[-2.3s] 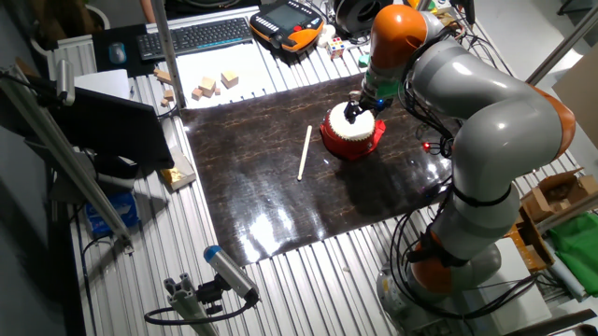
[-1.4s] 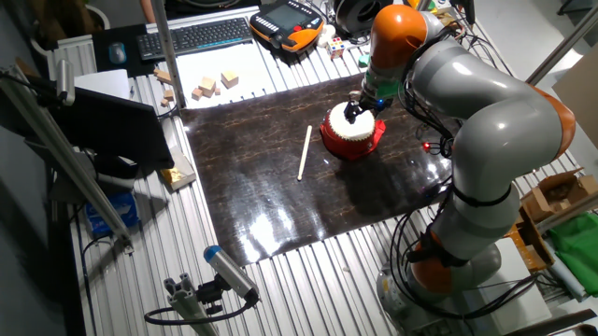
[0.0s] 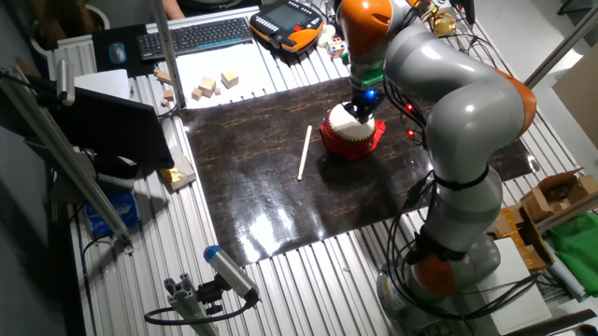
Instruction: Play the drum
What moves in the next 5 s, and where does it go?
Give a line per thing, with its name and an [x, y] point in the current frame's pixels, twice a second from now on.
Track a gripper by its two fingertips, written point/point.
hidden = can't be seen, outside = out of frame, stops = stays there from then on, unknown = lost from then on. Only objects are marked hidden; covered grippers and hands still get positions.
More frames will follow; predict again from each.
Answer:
gripper: [361, 120]/[361, 120] [361, 120]/[361, 120] [361, 120]/[361, 120] [361, 120]/[361, 120] [361, 121]/[361, 121] [346, 119]/[346, 119] [329, 121]/[332, 121] [315, 124]/[323, 125] [309, 127]/[317, 128] stops

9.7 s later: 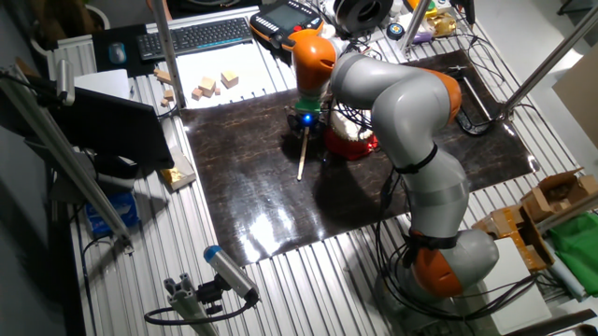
wooden drumstick: [304, 153] [303, 153] [302, 153] [301, 153] [300, 153] [301, 149] [303, 145] [318, 135] stops
gripper: [299, 135]/[307, 136] [298, 135]/[305, 136] [297, 135]/[305, 136] [297, 135]/[304, 136] [298, 135]/[302, 136] [298, 134]/[302, 135] [302, 127]/[305, 127] [315, 118]/[319, 119] [320, 118]/[324, 118] stops

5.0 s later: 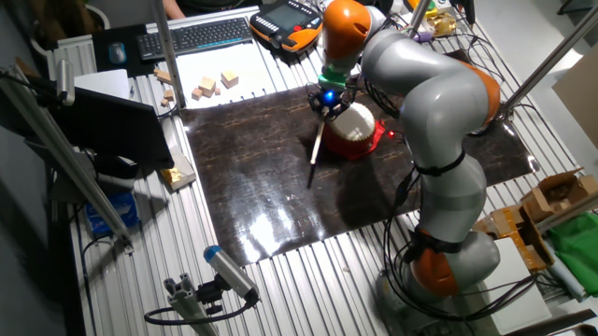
wooden drumstick: [320, 136] [315, 136] [319, 131] [328, 123] [337, 115] [346, 111] [354, 108] [358, 107] [357, 109] [358, 109] [364, 107]
gripper: [320, 118]/[324, 119] [320, 118]/[323, 119] [320, 118]/[323, 120] [331, 106]/[334, 108] [345, 97]/[348, 99] [358, 93]/[361, 95] [368, 92]/[371, 93] [366, 91]/[369, 93] [366, 91]/[369, 93] [367, 90]/[370, 92] [376, 86]/[379, 88]

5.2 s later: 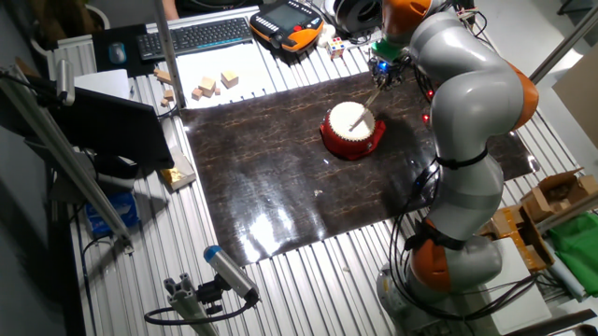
wooden drumstick: [366, 106] [365, 104] [367, 105] [367, 104] [368, 103] [369, 103] [369, 105] [369, 104] [372, 106] [380, 108] [390, 107]

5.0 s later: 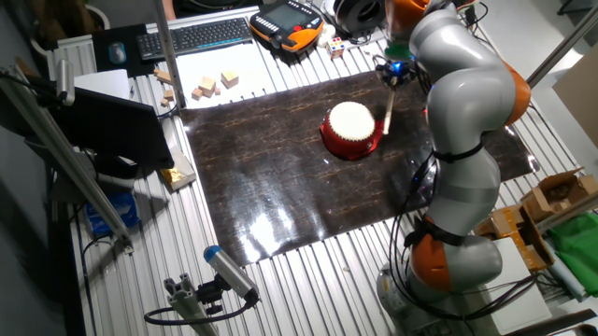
wooden drumstick: [390, 107] [395, 110] [396, 113] [394, 115] [391, 119] [388, 122] [387, 126] [387, 128] [388, 128] [394, 129] [401, 128]
gripper: [388, 88]/[392, 89] [390, 91]/[394, 91] [388, 93]/[392, 93] [385, 95]/[389, 95] [381, 100]/[385, 99] [379, 103]/[382, 103] [377, 106]/[380, 106] [376, 108]/[379, 108] [376, 110]/[380, 109] [374, 112]/[380, 111] [376, 106]/[380, 106]

